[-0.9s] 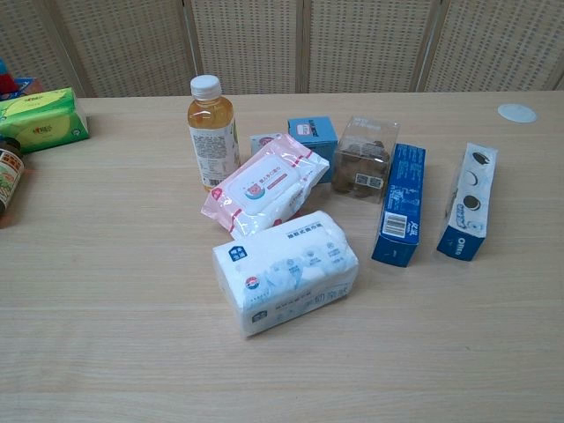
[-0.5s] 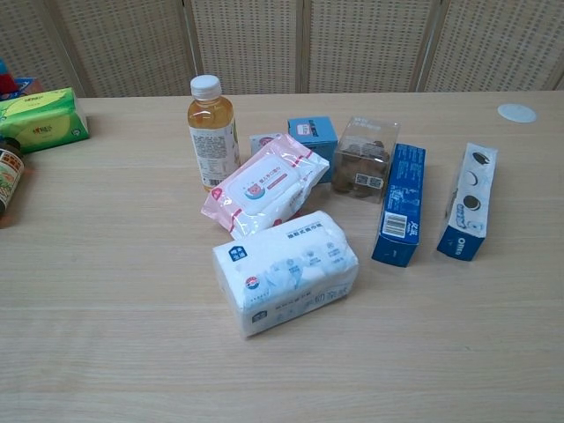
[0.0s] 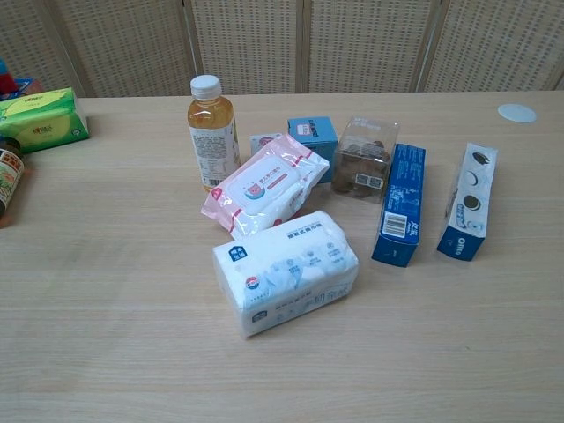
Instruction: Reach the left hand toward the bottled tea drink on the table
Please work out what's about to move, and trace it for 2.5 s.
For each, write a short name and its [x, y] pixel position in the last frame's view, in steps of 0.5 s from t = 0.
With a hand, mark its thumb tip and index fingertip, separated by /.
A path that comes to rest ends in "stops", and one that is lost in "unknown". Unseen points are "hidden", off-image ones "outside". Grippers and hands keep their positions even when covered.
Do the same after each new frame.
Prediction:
bottled amber tea with white cap: [214, 135] [214, 135] [214, 135] [214, 135] [216, 132] [222, 120]
left robot hand: outside [100, 124]/[76, 39] [186, 142]/[168, 63] [223, 145]/[201, 72] [236, 144]/[218, 91] [244, 132]/[224, 83]

